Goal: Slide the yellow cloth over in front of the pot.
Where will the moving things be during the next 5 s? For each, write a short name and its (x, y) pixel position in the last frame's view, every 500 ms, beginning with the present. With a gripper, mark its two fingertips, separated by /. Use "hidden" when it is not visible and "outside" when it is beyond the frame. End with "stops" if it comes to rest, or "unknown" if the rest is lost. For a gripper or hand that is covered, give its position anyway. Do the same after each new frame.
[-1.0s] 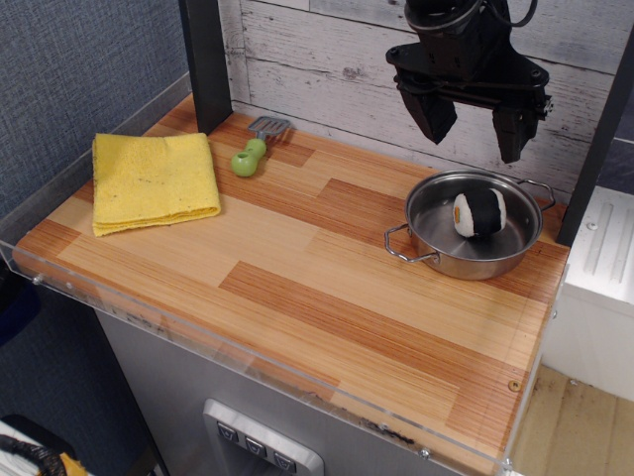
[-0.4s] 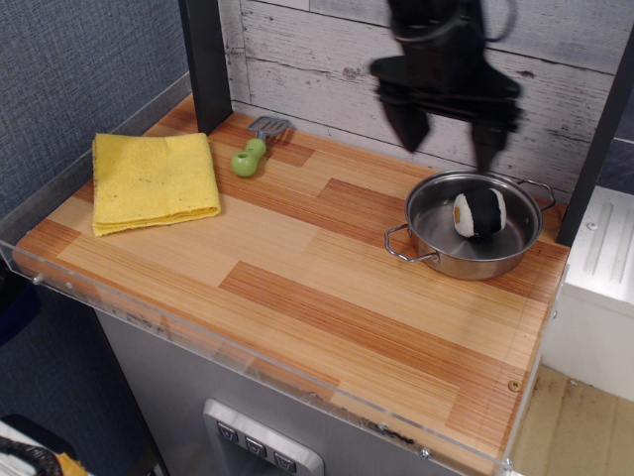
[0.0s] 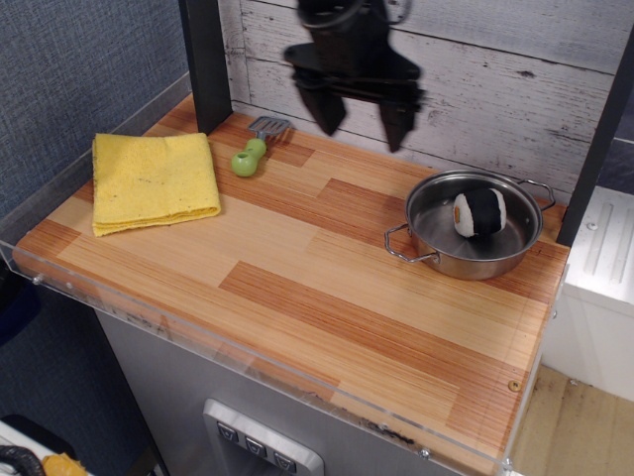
yellow cloth: (155, 181) (155, 181) (155, 181) (155, 181) (155, 181) (155, 181) (173, 194) (206, 204) (256, 215) (305, 248) (354, 281)
black robot gripper: (330, 135)/(394, 152) (231, 122)/(291, 133) (150, 134)/(210, 141) (131, 172)/(192, 178) (134, 203)/(193, 208) (135, 205)/(194, 209) (154, 218)/(214, 219) (187, 228)/(249, 229) (235, 240)/(298, 245) (283, 274)/(349, 286) (331, 307)/(399, 327)

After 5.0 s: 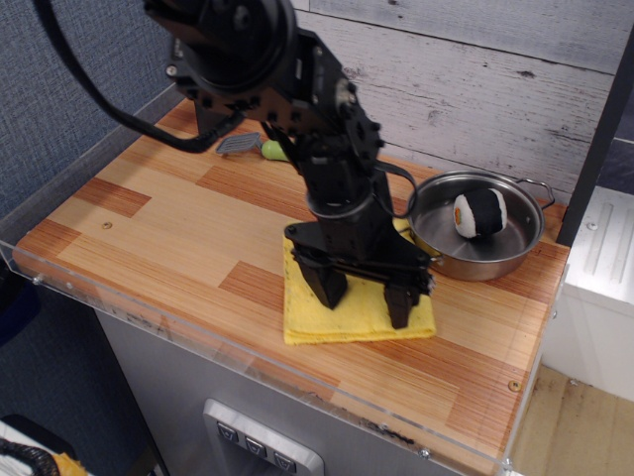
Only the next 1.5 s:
yellow cloth: (354, 281) (361, 295) (356, 291) (356, 291)
black robot gripper: (331, 307)/(399, 327) (335, 313)/(404, 337) (324, 273)/(396, 292) (328, 219)/(404, 232)

